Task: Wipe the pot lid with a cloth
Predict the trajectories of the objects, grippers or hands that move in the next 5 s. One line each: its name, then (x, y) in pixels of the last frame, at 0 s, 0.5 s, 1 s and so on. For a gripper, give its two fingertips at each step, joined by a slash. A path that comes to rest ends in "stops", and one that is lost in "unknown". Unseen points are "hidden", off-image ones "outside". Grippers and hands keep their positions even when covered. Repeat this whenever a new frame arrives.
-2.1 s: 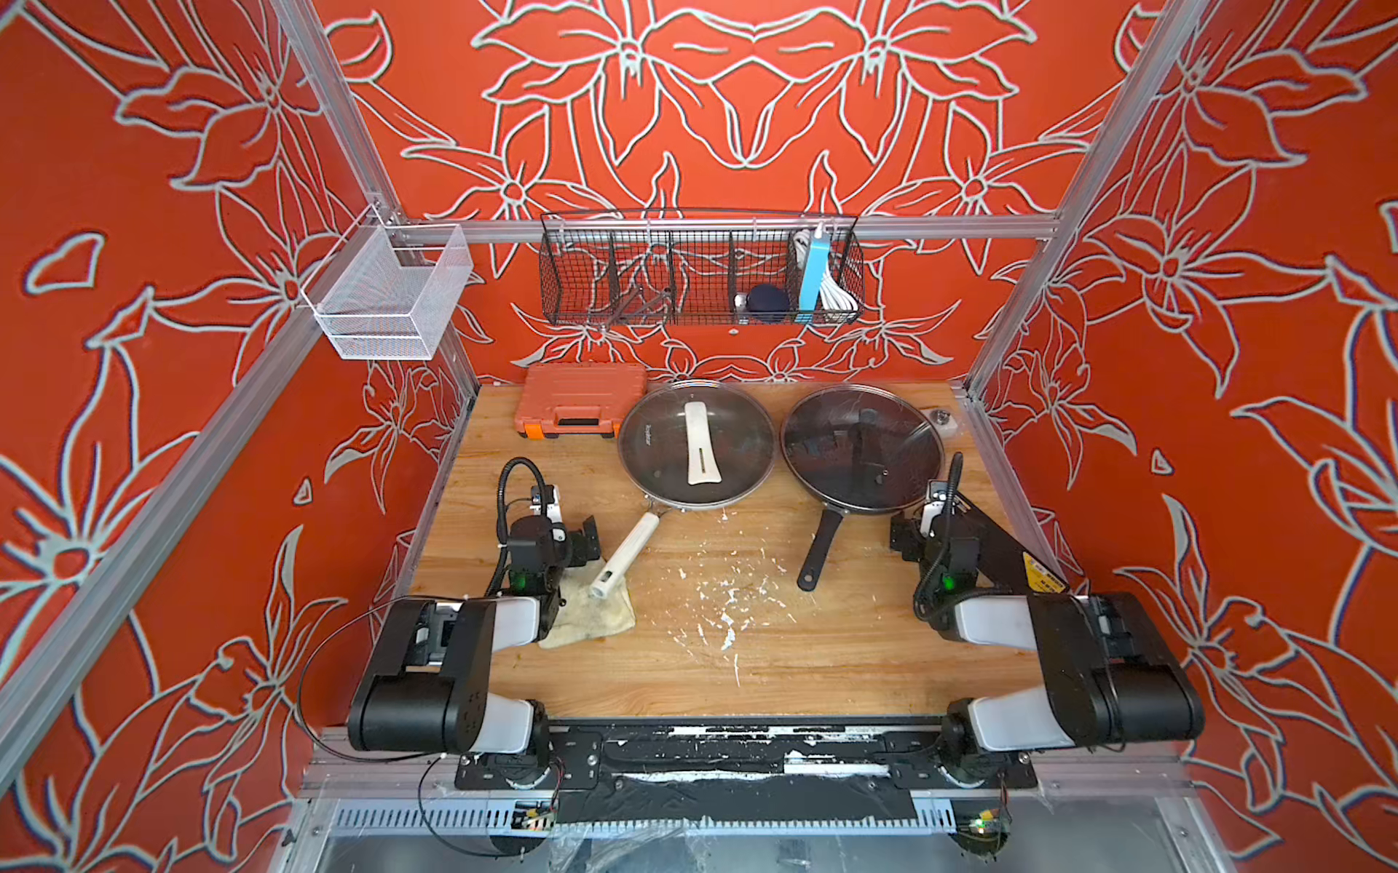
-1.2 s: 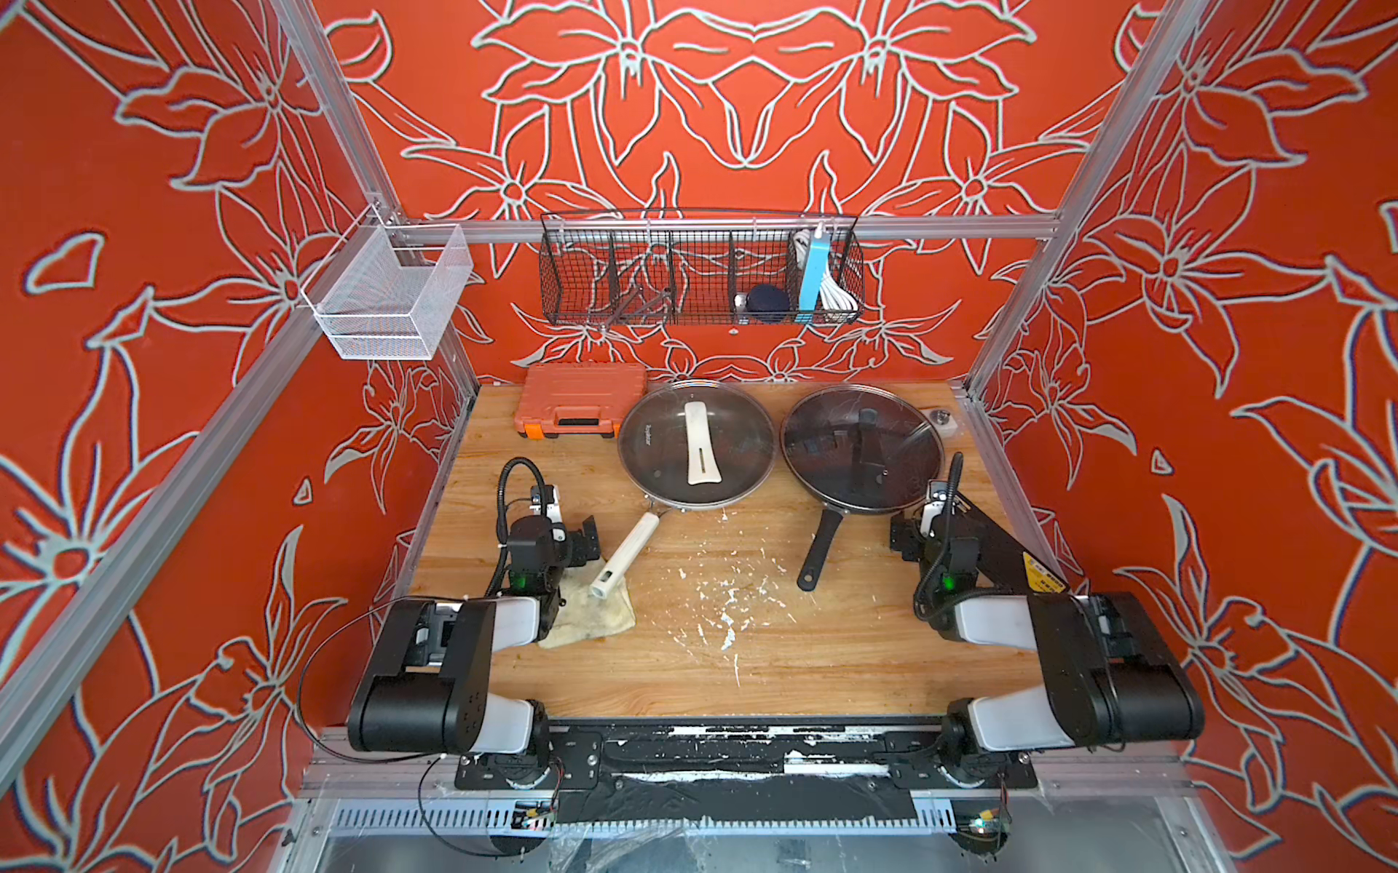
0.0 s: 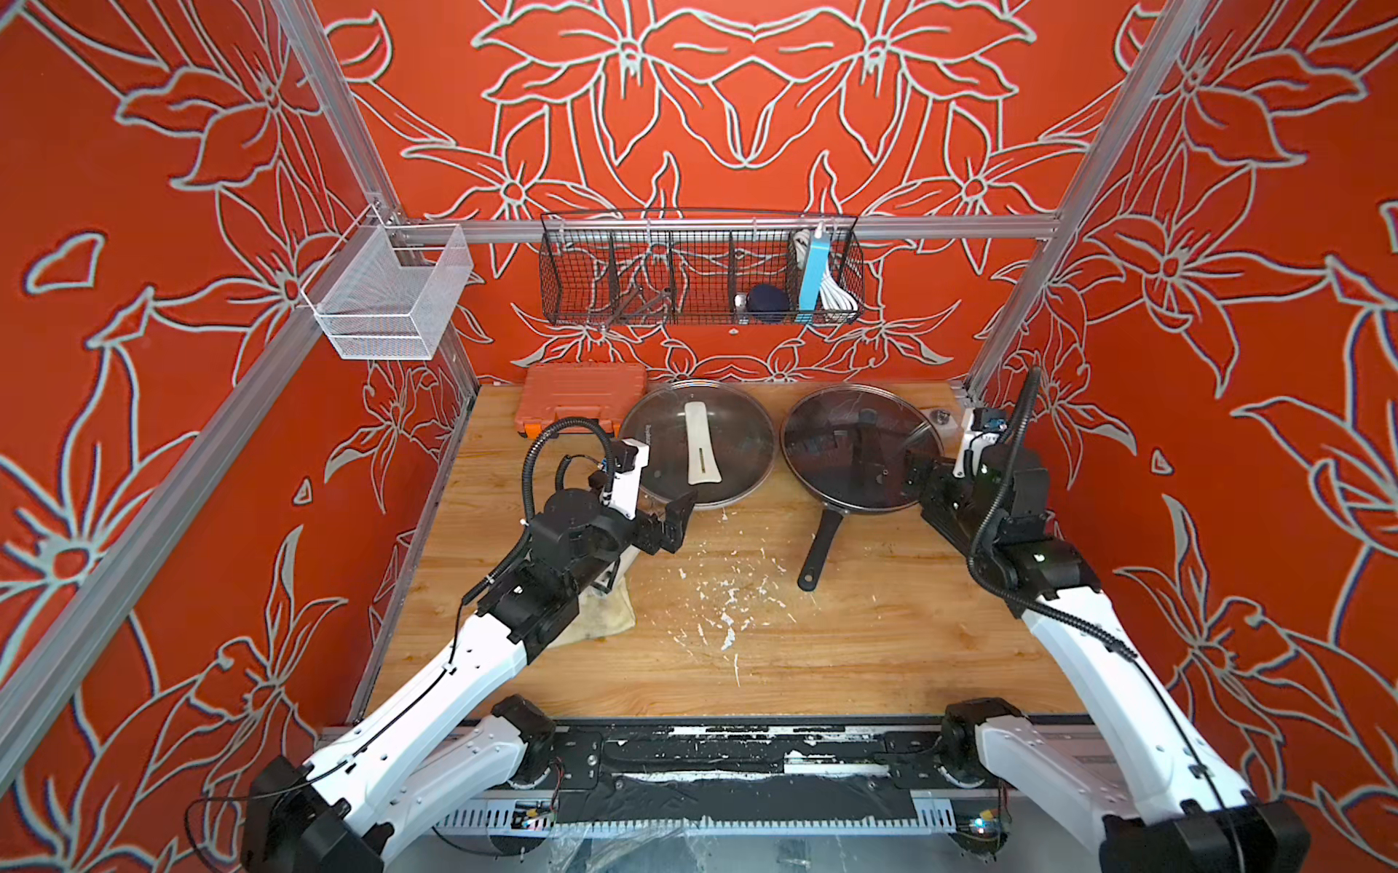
glass pot lid with black handle: (863, 447) (863, 447) (863, 447) (863, 447) (863, 447) (863, 447) (863, 447) (865, 449) (873, 453) (876, 459) (848, 474)
robot's left gripper: (644, 469)/(696, 495) (679, 500)/(715, 552) (682, 508)/(715, 563) (681, 507)/(714, 563) (681, 507)/(714, 563) (681, 507)/(714, 563) (680, 506)/(713, 562) (679, 506)/(713, 562) (677, 505)/(711, 561) (665, 500)/(706, 548) (592, 509)/(651, 519)
robot's right gripper: (907, 451)/(968, 460) (870, 428)/(927, 433) (854, 420)/(896, 422) (856, 418)/(883, 420) (856, 427)/(878, 429) (856, 429)/(875, 432) (858, 429)/(873, 431) (861, 430)/(877, 432) (871, 433)/(888, 434) (880, 443)/(898, 445) (842, 457)/(859, 454)

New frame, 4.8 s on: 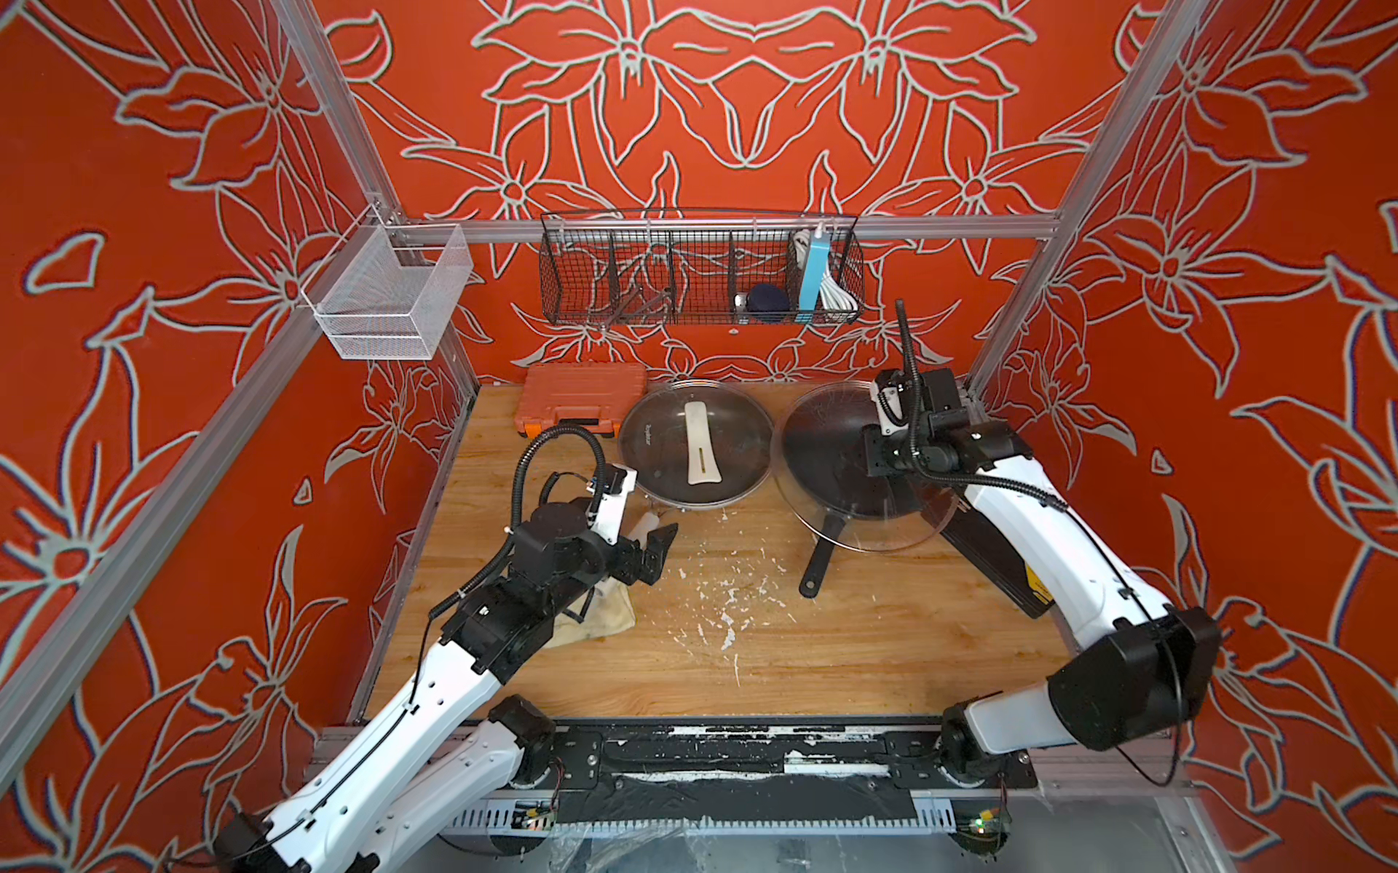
glass pot lid with black handle: (867, 465) (819, 487) (793, 487) (793, 484) (794, 485) (795, 485) (795, 490) (797, 493) (793, 482) (792, 462) (796, 430)
pale yellow cloth: (583, 609) (583, 609) (583, 609) (582, 606) (567, 586) (557, 574) (557, 571) (559, 561) (584, 488) (632, 443) (704, 437)
robot's left gripper: (621, 502)/(675, 528) (545, 528)/(603, 511) (534, 584)/(581, 546) (556, 599)/(574, 583) (546, 576)/(553, 568) (535, 592)/(568, 554) (548, 584)/(557, 574) (542, 553)/(545, 550) (540, 490)/(542, 487) (639, 443)/(640, 441) (704, 439)/(705, 438)
robot's right gripper: (861, 450)/(878, 448) (815, 471)/(831, 465) (793, 475)/(807, 467) (795, 473)/(810, 464) (794, 474)/(808, 466) (794, 477)/(809, 469) (797, 478)/(812, 469) (798, 482)/(813, 474) (797, 472)/(810, 470) (809, 452)/(816, 456) (823, 421)/(823, 429)

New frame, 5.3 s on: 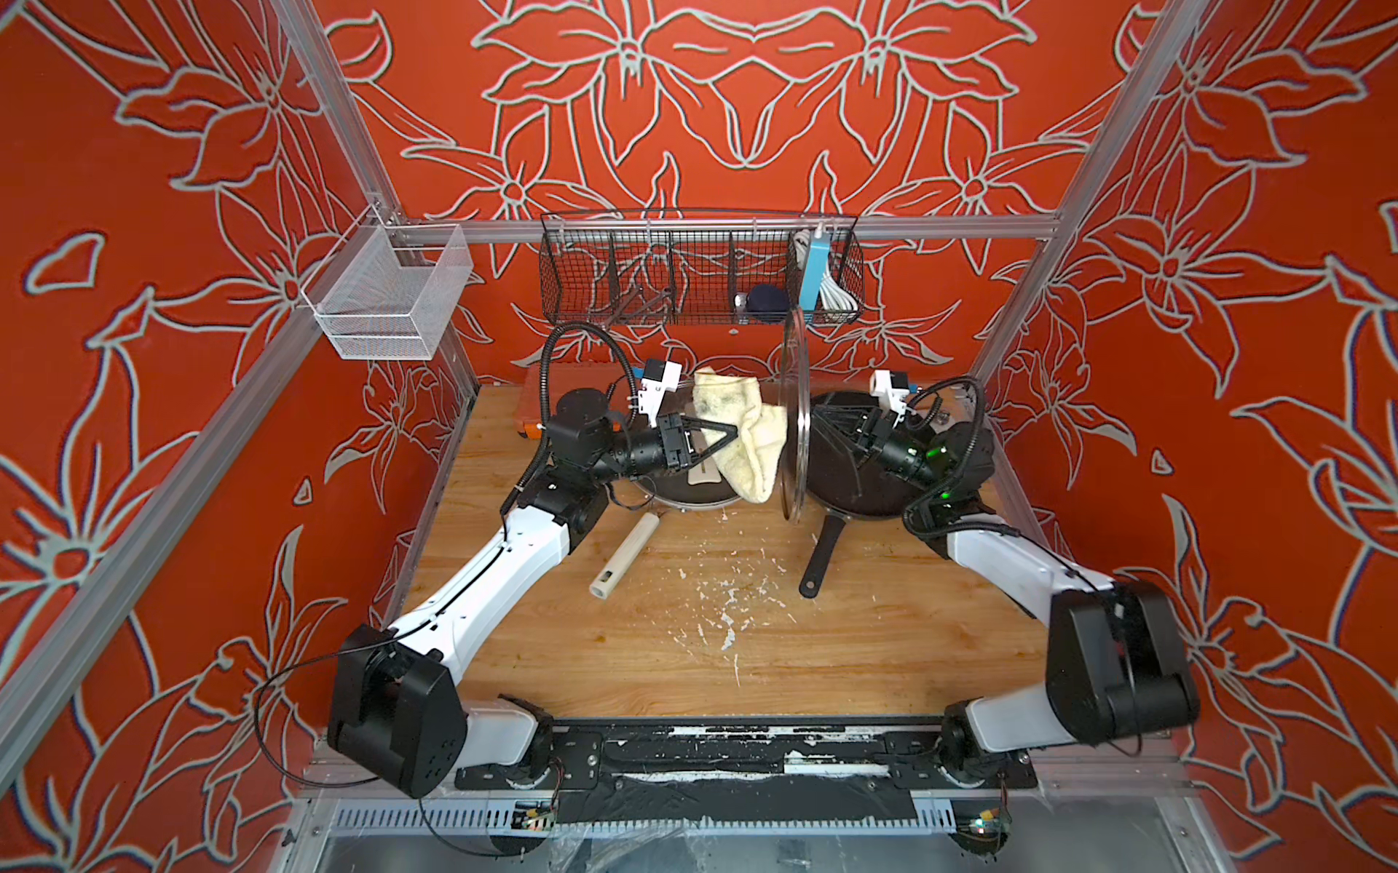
pale yellow cloth: (738, 434) (758, 430) (770, 417) (765, 420) (767, 416) (769, 400) (746, 392) (752, 407) (769, 434) (781, 461) (768, 470)
robot's left gripper: (734, 434)/(735, 433) (754, 431)/(755, 431) (775, 412)/(777, 411) (754, 423)/(756, 422) (775, 411)/(777, 410) (777, 395)/(778, 395) (747, 393)/(748, 392) (757, 394)/(759, 393) (790, 394)/(791, 394) (788, 468)/(790, 468) (777, 477)/(779, 477)

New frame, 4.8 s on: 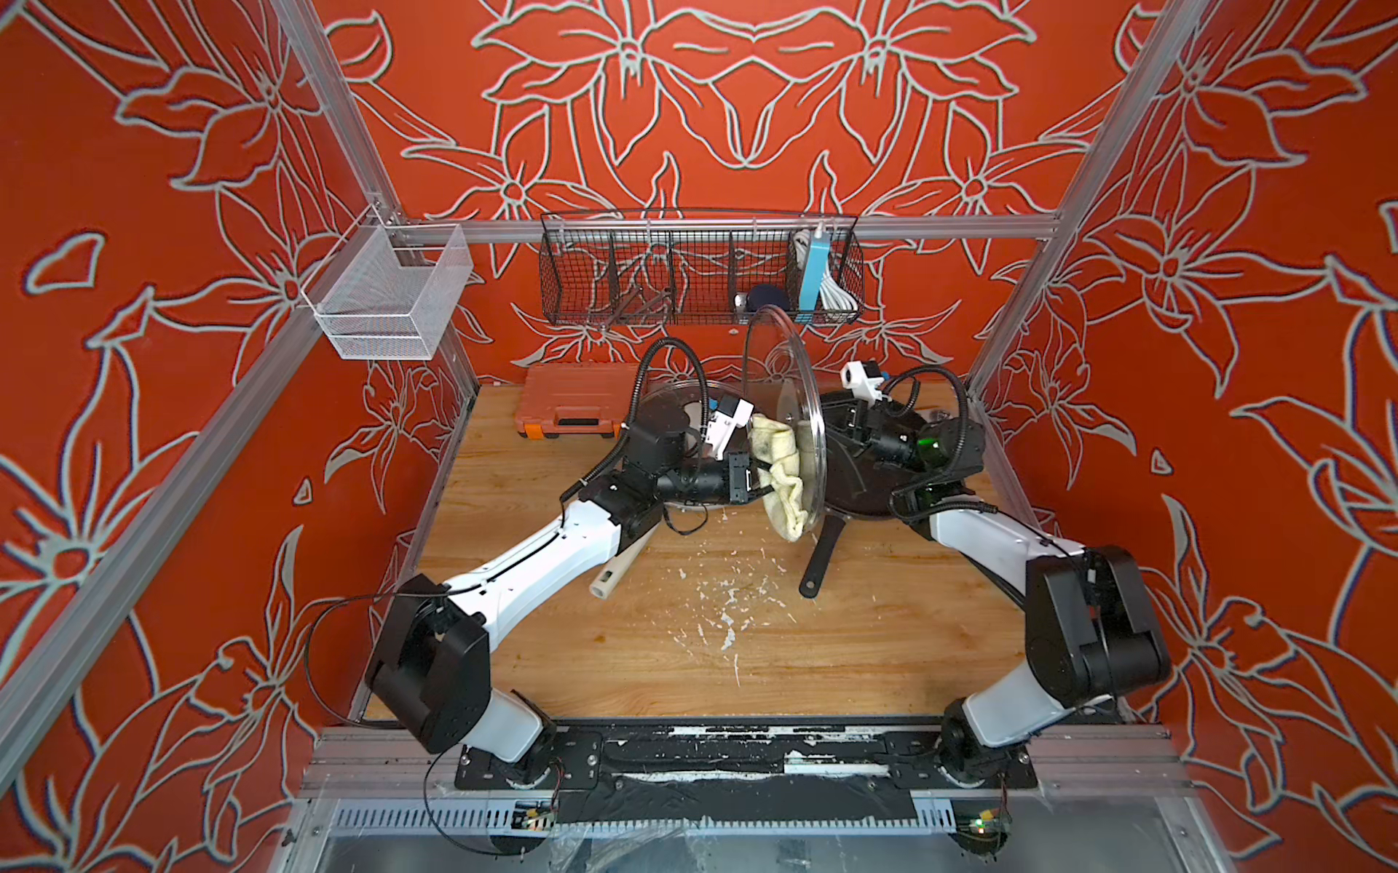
pale yellow cloth: (778, 474) (754, 465) (755, 429) (762, 386) (769, 422) (776, 457) (762, 467) (754, 410) (766, 380) (779, 416) (771, 456)
robot's left gripper: (786, 479)/(788, 479) (755, 467)/(757, 467) (756, 408)/(758, 407) (771, 382)/(773, 381) (800, 402)/(801, 403) (794, 466)/(796, 467) (767, 471)/(769, 471) (758, 410)/(759, 409) (771, 376)/(772, 376) (800, 405)/(801, 406) (785, 459)/(787, 459)

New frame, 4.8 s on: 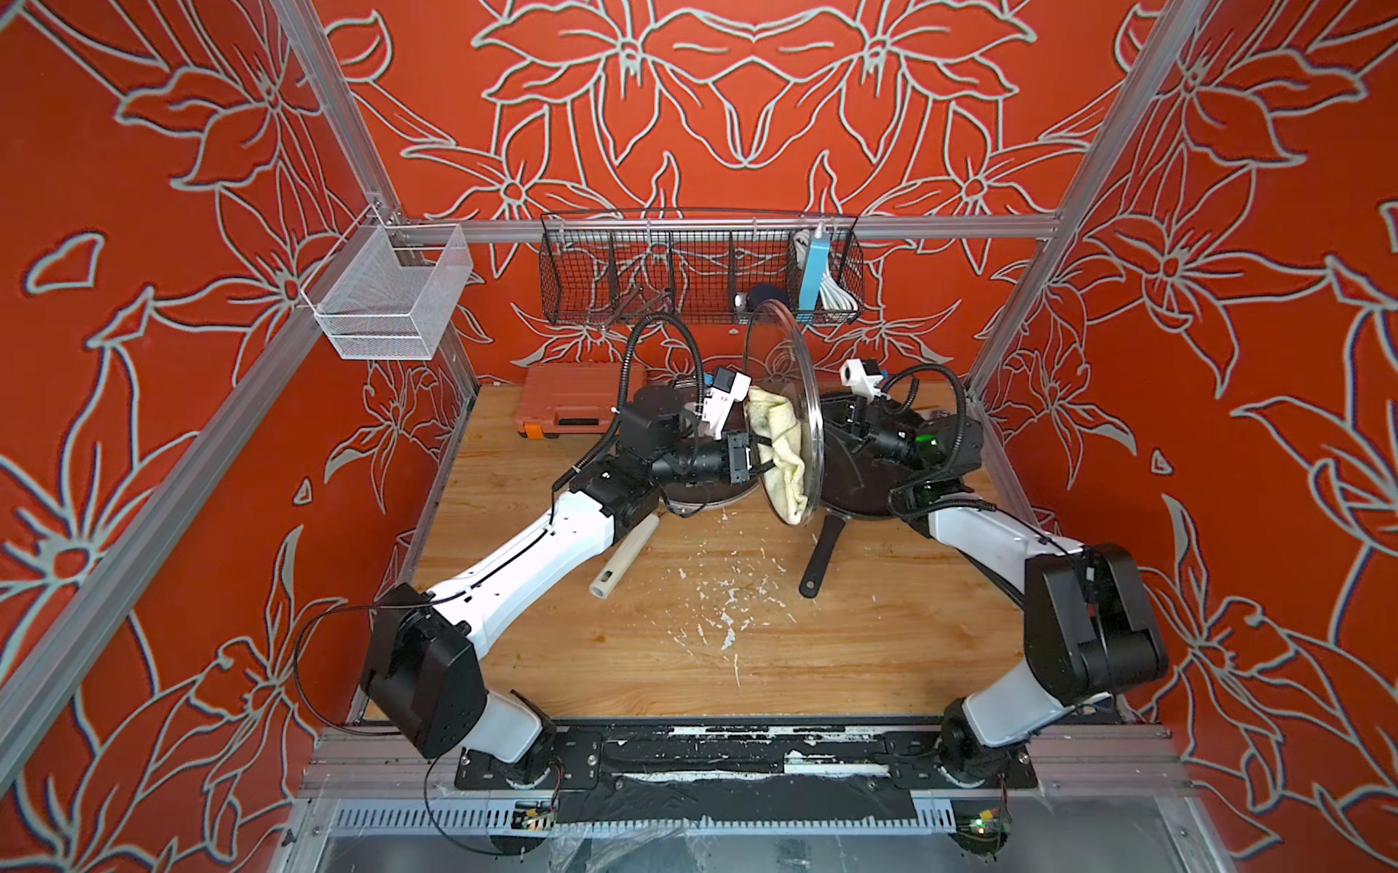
glass pot lid with black handle: (784, 410) (780, 416) (782, 433) (808, 469) (803, 466) (799, 466) (790, 477) (777, 490) (760, 508) (764, 501) (789, 473)
pale yellow cloth: (778, 454) (757, 459) (707, 465) (701, 442) (727, 454) (748, 464) (733, 441) (750, 424) (788, 437) (783, 431) (741, 431)
robot's left gripper: (788, 452)/(790, 453) (759, 457)/(761, 457) (697, 465)/(700, 465) (697, 432)/(700, 433) (723, 453)/(726, 453) (739, 460)/(742, 461) (726, 449)/(729, 449) (743, 418)/(746, 419) (794, 437)/(797, 438) (778, 435)/(781, 436) (726, 425)/(730, 425)
robot's right gripper: (799, 405)/(792, 415) (796, 408)/(791, 418) (802, 423)/(803, 432) (818, 457)/(831, 457) (810, 469)/(825, 457) (796, 474)/(811, 460) (790, 485)/(804, 469) (772, 507)/(781, 488) (748, 527)/(753, 507) (757, 516)/(763, 497) (790, 482)/(803, 465)

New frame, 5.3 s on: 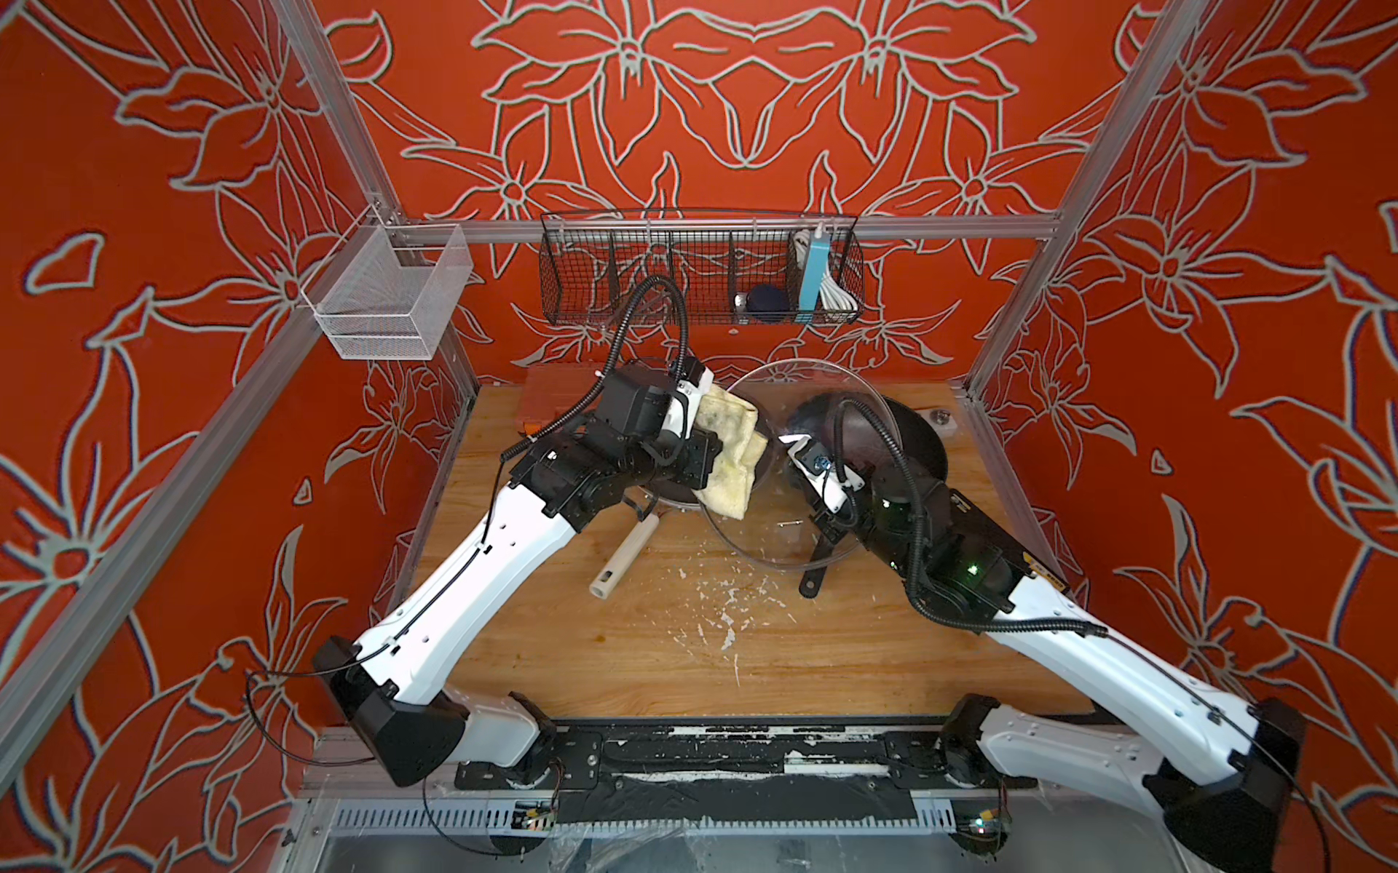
glass pot lid with black handle: (802, 463) (807, 441) (810, 436) (810, 438) (792, 463) (767, 492) (762, 500) (782, 478) (806, 465) (859, 469) (887, 478)
pale yellow cloth: (727, 447) (764, 493) (774, 496) (754, 466) (756, 429) (787, 417) (817, 426) (755, 422) (723, 432) (708, 473) (719, 509)
robot's left gripper: (717, 446)/(720, 447) (749, 489)/(752, 490) (783, 503)/(786, 505) (736, 459)/(739, 460) (733, 402)/(737, 403) (777, 410)/(780, 411) (806, 436)/(809, 437) (744, 417)/(748, 418) (715, 423)/(719, 424) (692, 464)/(695, 466) (716, 513)/(718, 515)
robot's right gripper: (796, 473)/(812, 459) (797, 452)/(814, 439) (797, 447)/(814, 436) (801, 446)/(819, 435) (788, 473)/(802, 458) (770, 498)/(780, 479) (763, 504)/(772, 485) (780, 492)/(791, 474) (794, 477)/(808, 461) (856, 471)/(875, 463) (881, 467)/(901, 464)

